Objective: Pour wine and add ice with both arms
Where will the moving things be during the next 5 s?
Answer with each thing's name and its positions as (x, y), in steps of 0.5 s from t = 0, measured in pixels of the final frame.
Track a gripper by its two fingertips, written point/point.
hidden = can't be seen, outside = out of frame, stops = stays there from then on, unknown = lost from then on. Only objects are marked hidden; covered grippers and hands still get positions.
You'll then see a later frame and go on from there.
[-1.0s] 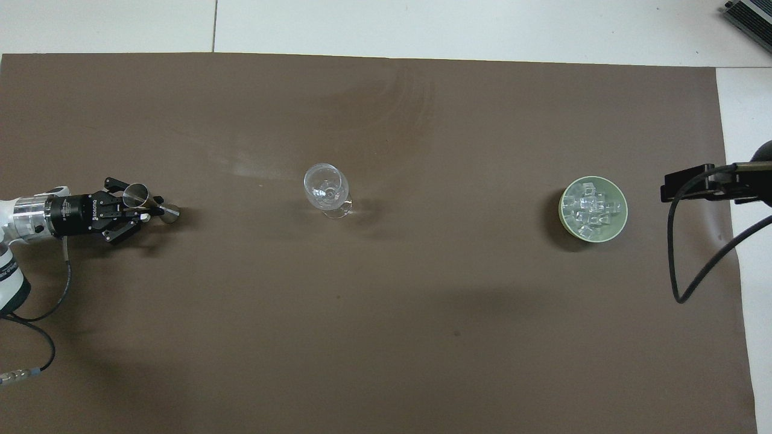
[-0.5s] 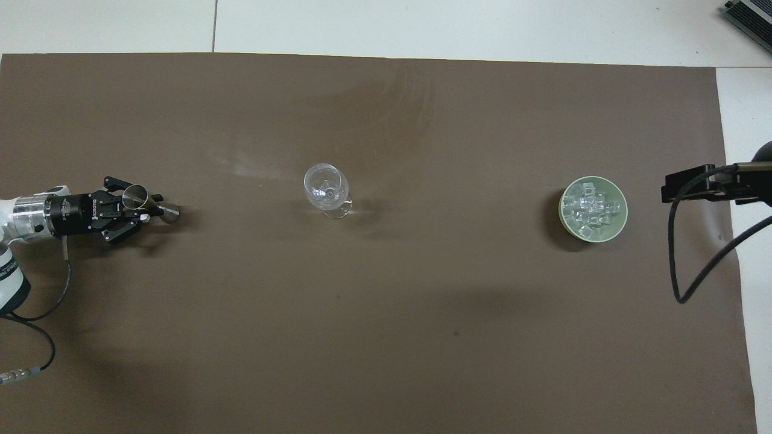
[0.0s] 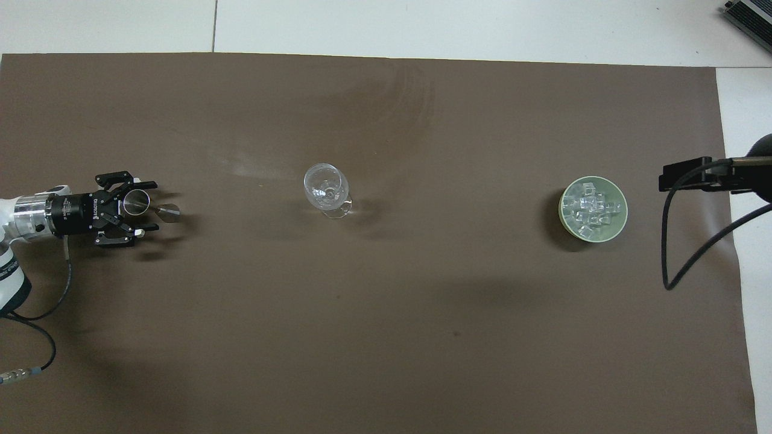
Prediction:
robot's left gripper: (154, 185)/(156, 222) (147, 179)/(148, 221) (123, 167)/(121, 212) (104, 167)/(99, 216) (103, 157)/(80, 208) (75, 160)/(27, 188) (57, 144)/outside (46, 144)/outside (62, 160)/outside (76, 169)/(6, 179) (75, 172)/(5, 180)
robot's right gripper: (734, 186)/(666, 184) (687, 185)/(628, 183) (646, 193)/(596, 196) (631, 198)/(586, 201) (617, 196)/(580, 199) (608, 200)/(580, 202) (603, 202)/(582, 203) (599, 200)/(587, 201) (596, 182)/(582, 183) (491, 184)/(477, 182) (388, 170)/(375, 165)

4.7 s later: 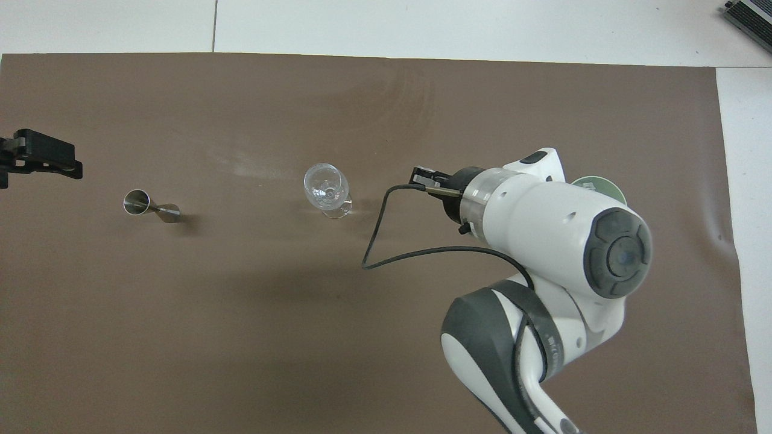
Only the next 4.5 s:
robot's left gripper: (74, 170)/(4, 179) (77, 173)/(7, 182) (84, 183)/(16, 191) (82, 184)/(14, 193) (67, 184)/outside stops
robot's right gripper: (430, 179)/(417, 175) (370, 162)/(356, 156) (335, 186)/(322, 180) (331, 185)/(319, 179) (343, 190)/(309, 172) (398, 180)/(354, 158) (513, 203)/(459, 188) (578, 222)/(516, 211) (667, 204)/(601, 201) (715, 211)/(645, 208)

